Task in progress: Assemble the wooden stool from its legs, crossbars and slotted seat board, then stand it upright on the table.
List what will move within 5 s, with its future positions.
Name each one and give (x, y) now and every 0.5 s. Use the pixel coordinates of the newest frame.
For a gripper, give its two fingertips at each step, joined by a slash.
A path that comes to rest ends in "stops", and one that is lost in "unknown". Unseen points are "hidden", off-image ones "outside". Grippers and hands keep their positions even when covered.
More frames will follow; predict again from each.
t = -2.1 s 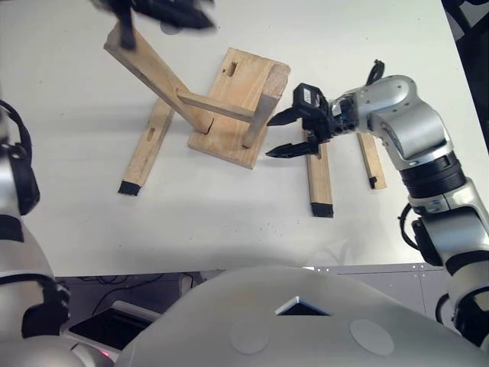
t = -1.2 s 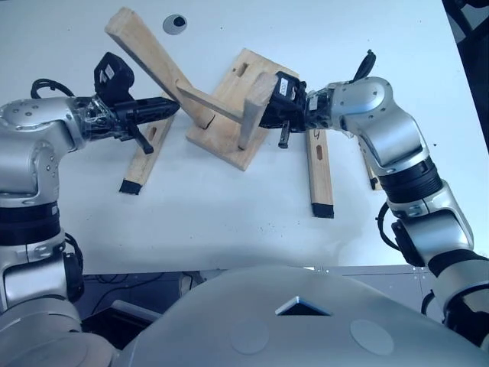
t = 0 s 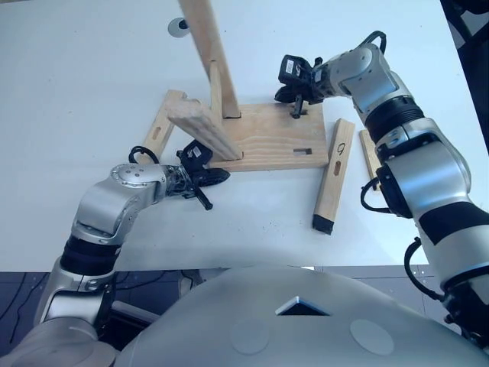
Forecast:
wooden stool seat with two legs and crossbar: (238, 112) (221, 101) stops
short wooden crossbar: (373, 159) (373, 159) (373, 158) (377, 148) (383, 131) (389, 113) hidden hidden hidden hidden (115, 88)
left gripper: (230, 175)/(225, 174) (195, 116)/(192, 118) (119, 98)/(114, 101) (80, 73)/(73, 77) (65, 42)/(58, 47) (50, 11)/(43, 18) outside outside outside outside (103, 65)/(91, 69)
right gripper: (274, 99)/(277, 94) (261, 128)/(263, 123) (353, 116)/(365, 105) (390, 115)/(404, 104) (389, 122)/(402, 113) (387, 128)/(400, 122) (342, 79)/(360, 75) (296, 30)/(319, 28) (265, 0)/(291, 0) (258, 0)/(287, 0) outside

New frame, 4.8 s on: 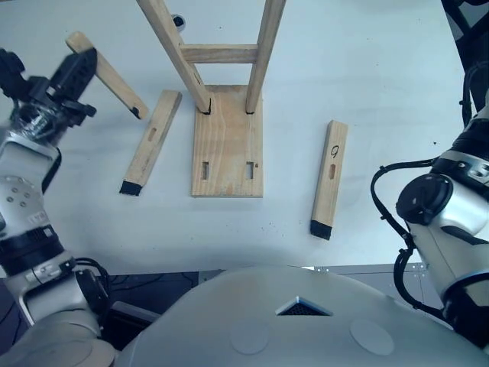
plain wooden leg with black tip: (151, 141) (151, 141) (149, 141) (151, 141) (149, 143) (145, 146) (135, 151) (125, 155) (114, 140) (102, 97) (90, 54)
short wooden crossbar: (107, 75) (126, 109) (114, 108) (118, 108) (124, 112) (127, 120) (114, 129) (100, 138) (84, 124) (62, 77) (41, 30)
left gripper: (96, 49)/(83, 52) (113, 88)/(103, 93) (98, 87)/(88, 93) (103, 87)/(93, 93) (120, 97)/(109, 100) (136, 115)/(123, 116) (131, 132)/(116, 131) (127, 150)/(110, 146) (121, 147)/(101, 143) (113, 115)/(91, 112) (106, 84)/(81, 81)

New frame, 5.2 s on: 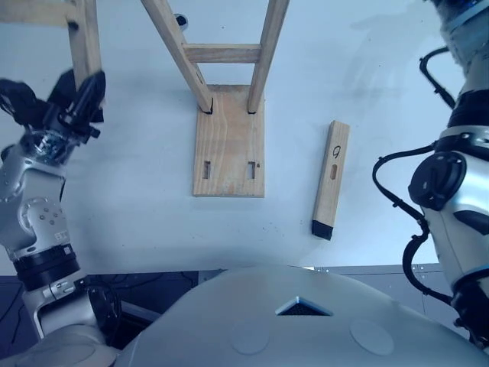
plain wooden leg with black tip: (86, 37) (200, 6) (280, 23) (280, 21) (336, 24) (293, 80) (298, 98) (297, 102) (300, 96) (298, 97) (299, 111)
short wooden crossbar: (32, 11) hidden hidden hidden hidden (227, 86) (234, 103) (234, 109) (238, 102) (236, 102) (235, 113)
left gripper: (102, 71)/(77, 69) (208, 30)/(180, 10) (277, 63)/(251, 36) (277, 68)/(250, 40) (87, 0)/(69, 0) (67, 0)/(50, 0) (86, 0)/(70, 0) (98, 0)/(82, 0) (111, 0)/(96, 0) (115, 0)/(100, 0) (120, 4)/(108, 8)
right gripper: outside outside outside outside outside (290, 63)/(316, 50) (300, 84)/(324, 69) (298, 89)/(322, 72) (303, 79)/(325, 65) (301, 78)/(322, 65) (300, 106)/(320, 87)

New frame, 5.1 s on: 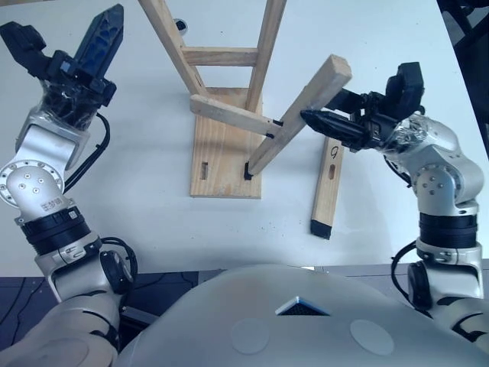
wooden stool seat with two legs and crossbar: (222, 102) (209, 100) (199, 97) (195, 94) stops
plain wooden leg with black tip: (300, 115) (283, 129) (275, 129) (261, 122) (235, 131) stops
wooden leg marked 9: (330, 180) (330, 180) (330, 180) (330, 180) (330, 180) (330, 179) (326, 160) (323, 131) (324, 130) (329, 131) (342, 107)
short wooden crossbar: (235, 116) (219, 139) (211, 145) (199, 137) (179, 143) stops
left gripper: (121, 5)/(110, 10) (136, 44)/(128, 50) (145, 71)/(139, 77) (151, 88)/(143, 94) (151, 109)/(142, 115) (129, 122)/(124, 126) (124, 130)/(120, 134) (129, 124)/(125, 128) (129, 124)/(124, 127) (121, 112)/(117, 117) (92, 80)/(89, 86)
right gripper: (300, 113)/(319, 92) (281, 138)/(287, 109) (274, 144)/(276, 106) (286, 138)/(291, 109) (306, 144)/(310, 135) (331, 139)/(344, 126) (332, 153)/(347, 142) (323, 125)/(343, 113) (311, 133)/(338, 120) (311, 148)/(337, 134) (334, 130)/(355, 117)

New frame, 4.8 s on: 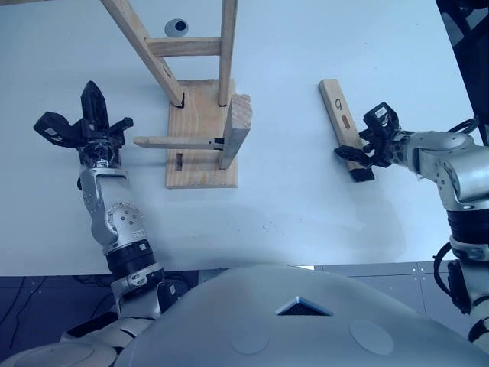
plain wooden leg with black tip: (235, 131) (235, 131) (235, 131) (235, 131) (235, 131) (235, 131) (241, 127) (251, 121) (260, 115) stops
wooden leg marked 9: (346, 130) (335, 73) (350, 3) (303, 12) (258, 17) (216, 7) (183, 20) (154, 48) (126, 77) (127, 97) (127, 109)
short wooden crossbar: (179, 143) (177, 144) (177, 144) (177, 144) (177, 144) (177, 144) (183, 143) (193, 142) (204, 140) stops
left gripper: (92, 80)/(89, 86) outside outside outside outside outside outside outside (110, 44)/(100, 39) (127, 73)/(119, 60) (134, 101)/(128, 81)
right gripper: (335, 150)/(356, 135) (333, 100)/(354, 90) (325, 0)/(348, 0) (278, 8)/(297, 0) (245, 26)/(256, 7) (266, 88)/(259, 40) (269, 113)/(259, 60) (261, 113)/(257, 71) (254, 113)/(255, 81) stops

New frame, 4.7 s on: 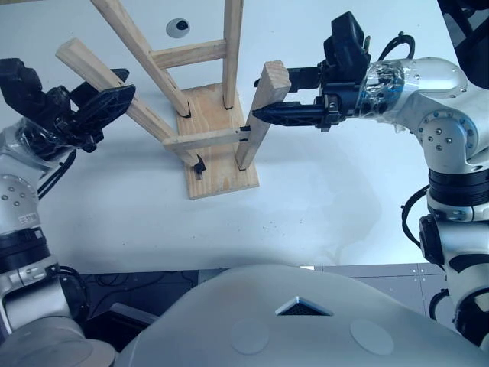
wooden stool seat with two legs and crossbar: (200, 98) (199, 97) (198, 97) (198, 97) (198, 97) (201, 95) (204, 91) (208, 86) (212, 77) (224, 66) (231, 60)
plain wooden leg with black tip: (262, 114) (261, 114) (259, 114) (258, 114) (259, 114) (260, 114) (262, 113) (264, 110) (265, 96) (281, 76) (294, 65)
wooden leg marked 9: (130, 104) (125, 112) (121, 120) (119, 119) (119, 130) (124, 133) (137, 128) (148, 122) (153, 112) (169, 97) (180, 88)
short wooden crossbar: (206, 139) (204, 139) (202, 138) (200, 137) (201, 137) (203, 136) (206, 133) (208, 129) (211, 118) (226, 101) (236, 90)
left gripper: (135, 88)/(128, 71) (133, 109)/(128, 87) (131, 131)/(128, 103) (132, 132)/(130, 104) (131, 141)/(127, 114) (136, 144)/(131, 117) (150, 141)/(145, 114) (163, 137)/(158, 110) (168, 127)/(162, 100) (184, 112)/(177, 85) (197, 102)/(189, 75)
right gripper: (252, 113)/(254, 83) (249, 114)/(252, 83) (246, 114)/(250, 83) (244, 113)/(248, 83) (245, 114)/(249, 84) (247, 115)/(252, 84) (250, 116)/(255, 85) (248, 116)/(255, 84) (234, 108)/(243, 78) (262, 40)/(275, 29) (250, 27)/(262, 22)

